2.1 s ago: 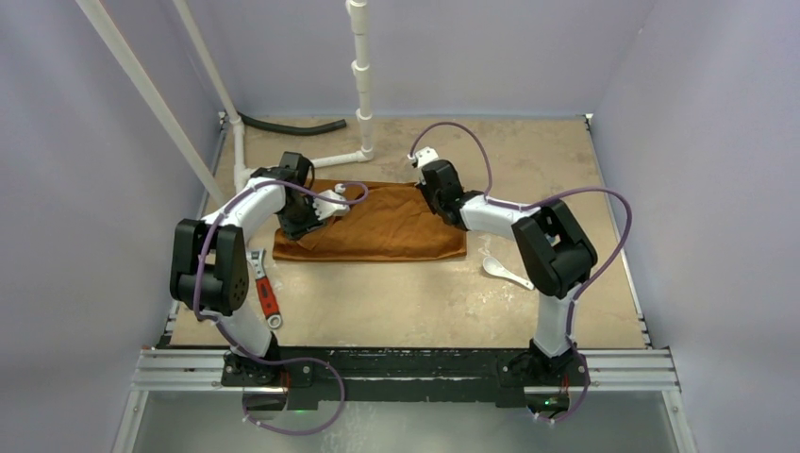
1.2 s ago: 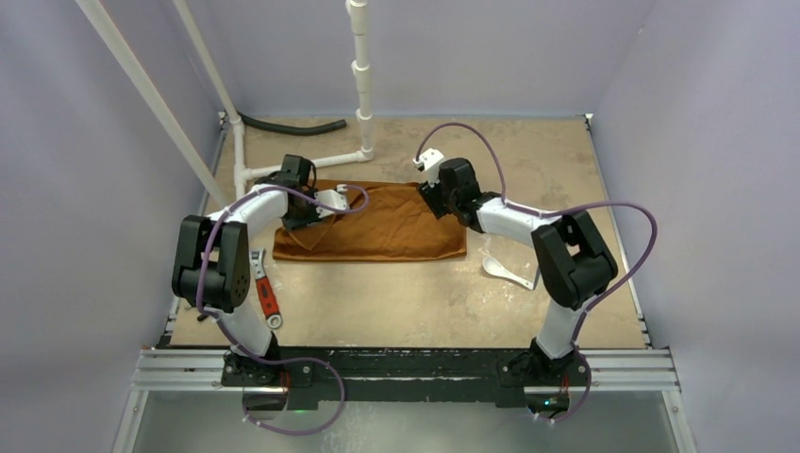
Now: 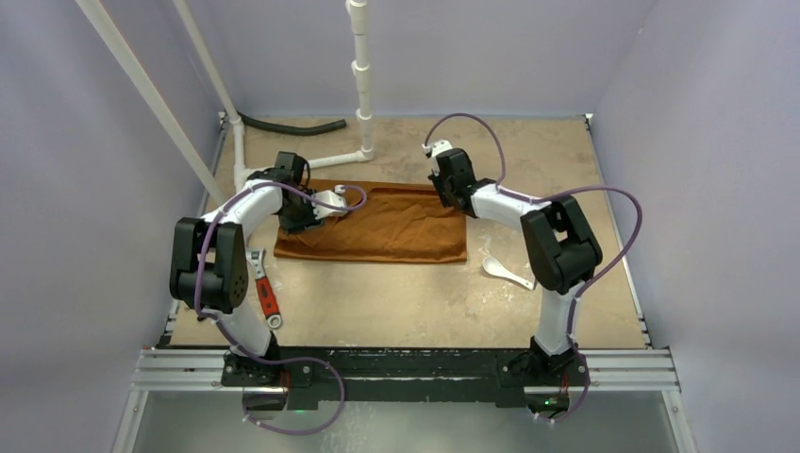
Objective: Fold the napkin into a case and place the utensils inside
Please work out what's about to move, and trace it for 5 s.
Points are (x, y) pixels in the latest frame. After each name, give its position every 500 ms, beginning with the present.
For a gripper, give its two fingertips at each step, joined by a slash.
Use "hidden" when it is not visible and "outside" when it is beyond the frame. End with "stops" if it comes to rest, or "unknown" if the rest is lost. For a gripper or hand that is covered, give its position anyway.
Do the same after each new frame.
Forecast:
left gripper: (290, 234)/(309, 228) (291, 234)/(311, 227) (292, 235)/(312, 228) (292, 228)/(310, 223) (307, 223)/(323, 217) (336, 224)/(350, 217) (345, 224)/(356, 218) (336, 206)/(347, 202) (329, 191)/(341, 187) (318, 201)/(333, 192) (306, 216)/(325, 202)
right gripper: (434, 185)/(444, 205) (436, 183)/(446, 203) (437, 173)/(444, 190) (412, 211)/(419, 223) (405, 226)/(414, 236) (405, 227)/(414, 237) (405, 228)/(414, 238) (405, 229)/(414, 240) (411, 223)/(421, 235) (432, 207)/(442, 218) (461, 198)/(471, 209)

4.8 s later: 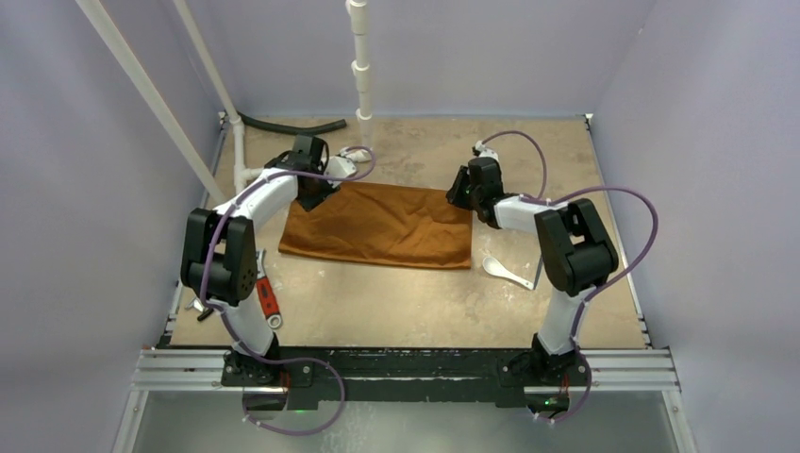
brown cloth napkin: (379, 224) (389, 224) (389, 224) (394, 224) stops
left gripper: (309, 212)/(328, 198) (304, 220)/(323, 208) (312, 202)/(334, 185) (304, 220)/(324, 207) (303, 224)/(321, 210) (304, 229)/(322, 215) (305, 234)/(324, 220) (308, 244)/(331, 227) (307, 230)/(328, 212) (300, 231)/(320, 213) (301, 229)/(315, 217)
right gripper: (449, 195)/(458, 206) (476, 200)/(486, 211) (473, 192)/(484, 204) (479, 207)/(490, 218) (468, 250)/(479, 260) (486, 249)/(499, 260) (487, 234)/(501, 246) (475, 237)/(491, 249) (478, 220)/(495, 234) (478, 220)/(494, 231) (479, 220)/(488, 228)

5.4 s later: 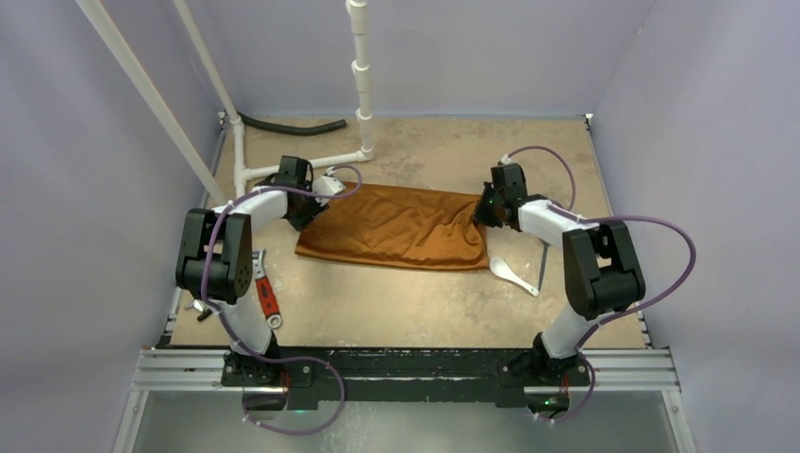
brown cloth napkin: (395, 226) (395, 226) (395, 226) (394, 226) (391, 226) (396, 236) (402, 239) (381, 238) (364, 237) (358, 238) (352, 237)
right gripper: (475, 218)/(484, 225) (473, 219)/(489, 229) (472, 215)/(490, 226) (468, 211)/(482, 220) (460, 212)/(472, 218) (476, 223)/(486, 228) (473, 213)/(482, 218) (412, 215)/(420, 218) (367, 212)/(376, 215) (346, 209)/(355, 213) (330, 206)/(339, 211)

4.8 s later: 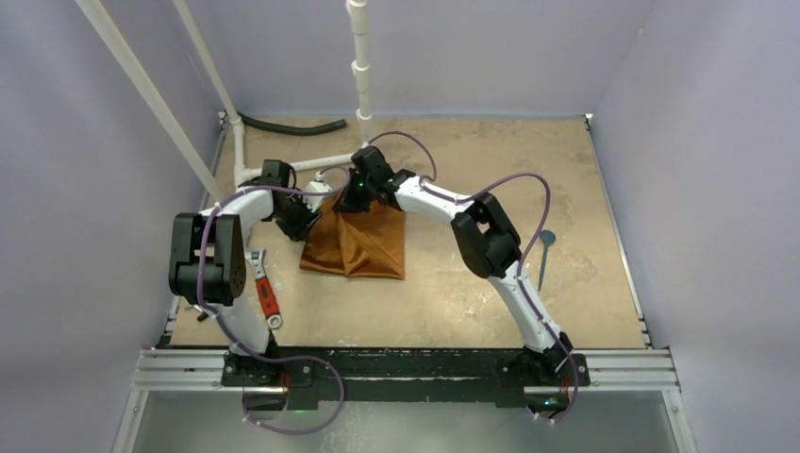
left gripper: (300, 241)/(319, 219) (298, 230)/(317, 207) (304, 228)/(323, 204) (326, 242)/(343, 213) (324, 239)/(341, 210) (318, 228)/(328, 214) (326, 237)/(340, 224) (338, 253)/(360, 236) (332, 259)/(357, 240) (311, 248)/(333, 226) (322, 240)/(345, 212)
right gripper: (335, 208)/(344, 212) (325, 202)/(338, 210) (336, 186)/(353, 198) (369, 178)/(387, 184) (384, 192)/(397, 196) (397, 193)/(409, 200) (401, 194)/(412, 202) (403, 196)/(412, 205) (402, 199)/(411, 206) stops

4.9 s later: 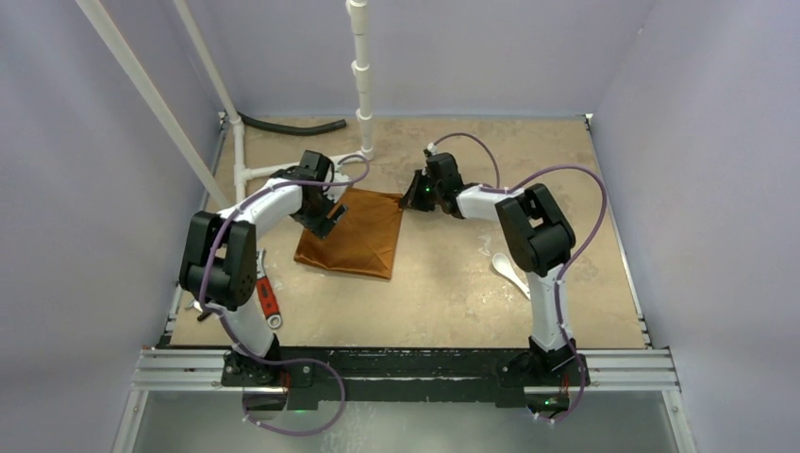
brown cloth napkin: (352, 233) (364, 237) (374, 242) stops
left gripper: (322, 239)/(346, 212) (317, 243)/(339, 217) (333, 226)/(352, 196) (352, 204)/(370, 175) (368, 199)/(385, 176) (371, 197)/(384, 181) (369, 195)/(379, 184) (365, 193)/(373, 186) (364, 193)/(371, 186) (362, 203)/(370, 198) (361, 225)/(369, 222)
right gripper: (401, 203)/(410, 208) (419, 219)/(427, 225) (432, 227)/(442, 234) (432, 216)/(446, 224) (428, 217)/(443, 225) (416, 229)/(432, 235) (414, 237)/(428, 242) (414, 239)/(426, 244) (408, 228)/(422, 233) (408, 214)/(423, 220) (418, 204)/(433, 212)

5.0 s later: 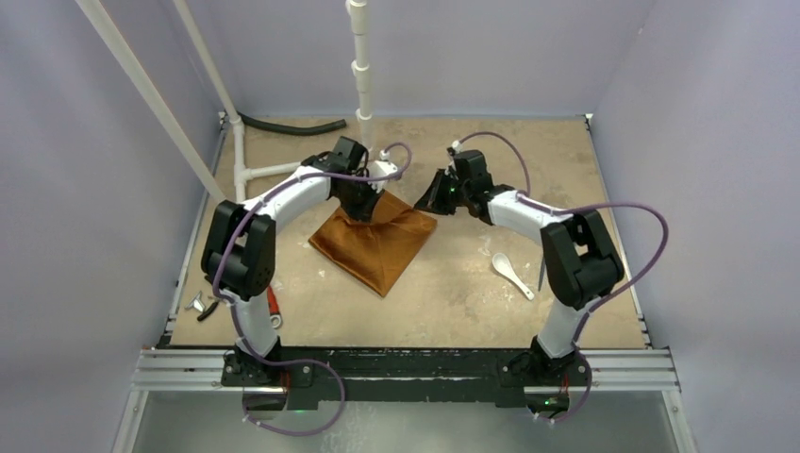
left gripper: (360, 222)/(368, 219) (374, 257)/(380, 253) (377, 264)/(384, 259) (376, 274)/(391, 248) (379, 274)/(398, 241) (343, 250)/(362, 225) (321, 246)/(338, 228) (319, 251)/(337, 233) (321, 247)/(339, 230) (324, 239)/(339, 224) (319, 249)/(333, 234)
right gripper: (416, 205)/(431, 213) (431, 198)/(448, 206) (430, 217)/(444, 225) (415, 228)/(430, 234) (419, 222)/(433, 229) (414, 222)/(428, 229) (390, 251)/(404, 253) (379, 277)/(392, 275) (381, 283)/(393, 280) stops

